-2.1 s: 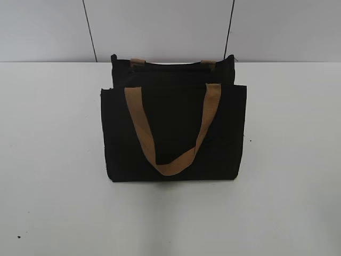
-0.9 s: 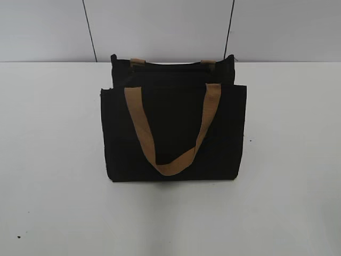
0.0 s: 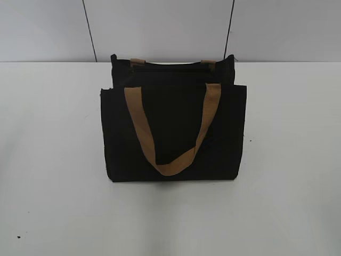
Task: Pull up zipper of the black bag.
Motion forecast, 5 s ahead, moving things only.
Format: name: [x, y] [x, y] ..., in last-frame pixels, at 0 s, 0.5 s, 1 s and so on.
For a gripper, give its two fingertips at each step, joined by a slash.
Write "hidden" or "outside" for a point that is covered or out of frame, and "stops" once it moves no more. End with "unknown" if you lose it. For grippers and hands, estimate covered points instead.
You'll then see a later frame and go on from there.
silver zipper pull: hidden hidden hidden hidden hidden hidden [96, 82] [100, 79] [105, 74] stops
robot's left gripper: outside outside [55, 107]/[66, 112] [87, 115]/[94, 123] [117, 120]/[123, 129] [122, 118]/[127, 124] [121, 110]/[122, 111] [96, 85]/[97, 86] [88, 70]/[89, 71] [87, 59]/[88, 60] [87, 61]/[88, 62]
robot's right gripper: outside outside outside outside outside outside outside outside outside outside [250, 73]/[283, 62]

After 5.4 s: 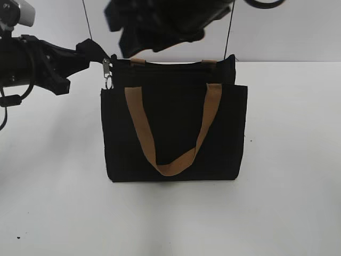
robot's left gripper: [89, 58]/[90, 59] [88, 48]/[89, 50] [89, 46]/[90, 47] [90, 45]/[91, 46] [92, 45]/[93, 46] [93, 44]/[94, 45] [92, 40]/[94, 41] [93, 39]/[94, 40] [93, 38]/[94, 39] [88, 47]/[89, 47] [79, 60]/[80, 61]
robot's right gripper: [121, 54]/[147, 50] [79, 74]/[106, 75] [97, 77]/[121, 77] [96, 84]/[113, 84] [105, 76]/[119, 78] [109, 71]/[109, 71] [109, 84]/[124, 85] [101, 81]/[118, 81] [114, 81]/[114, 81] [100, 93]/[101, 93] [114, 79]/[115, 79]

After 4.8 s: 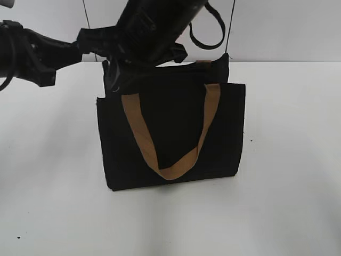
silver zipper pull: hidden hidden hidden hidden hidden hidden [136, 68] [139, 67] [142, 72] [146, 70] [150, 65]
robot's left gripper: [80, 52]/[82, 53] [72, 65]/[73, 66] [61, 58]/[62, 59] [58, 58]/[59, 59] [53, 57]/[54, 57] [47, 56]/[49, 57] [54, 59]/[55, 60] [49, 57]/[50, 58] [52, 58]/[53, 58] [53, 58]/[54, 59] [50, 57]/[51, 57]
robot's right gripper: [112, 85]/[113, 85] [111, 83]/[112, 83] [117, 83]/[117, 84] [136, 95]/[137, 95] [153, 100]/[154, 100] [144, 90]/[144, 90] [127, 88]/[128, 88] [130, 90]/[130, 90] [149, 97]/[149, 97] [159, 93]/[159, 93] [167, 75]/[167, 75]

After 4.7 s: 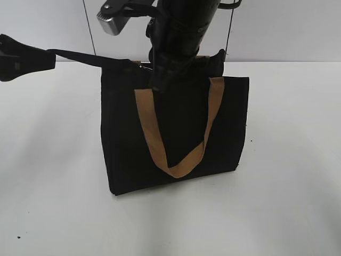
black tote bag with brown handles: [172, 123] [173, 118] [174, 117] [176, 115] [176, 118] [173, 122] stops
silver zipper pull: [148, 68] [152, 62] [167, 59] [198, 57] [222, 67] [214, 73] [213, 76] stops
robot's left gripper: [53, 59]/[54, 59] [46, 55]/[47, 55] [47, 56]/[48, 56] [49, 56]/[50, 56] [47, 56]/[48, 56] [42, 62]/[56, 65] [42, 63]/[60, 66] [29, 70]/[50, 71] [45, 70]/[70, 75] [23, 101]/[49, 109] [4, 144]/[32, 157]
robot's right gripper: [165, 83]/[165, 82] [172, 74]/[172, 73] [189, 73]/[189, 73] [212, 68]/[212, 68] [245, 79]/[245, 78] [241, 82]/[247, 65] [235, 70]/[249, 50] [244, 39]/[267, 22] [264, 60]/[287, 42] [298, 110]/[320, 89] [330, 134]/outside

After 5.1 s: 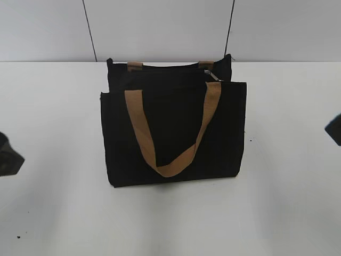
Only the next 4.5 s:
robot's left gripper: outside/[20, 170] outside stops

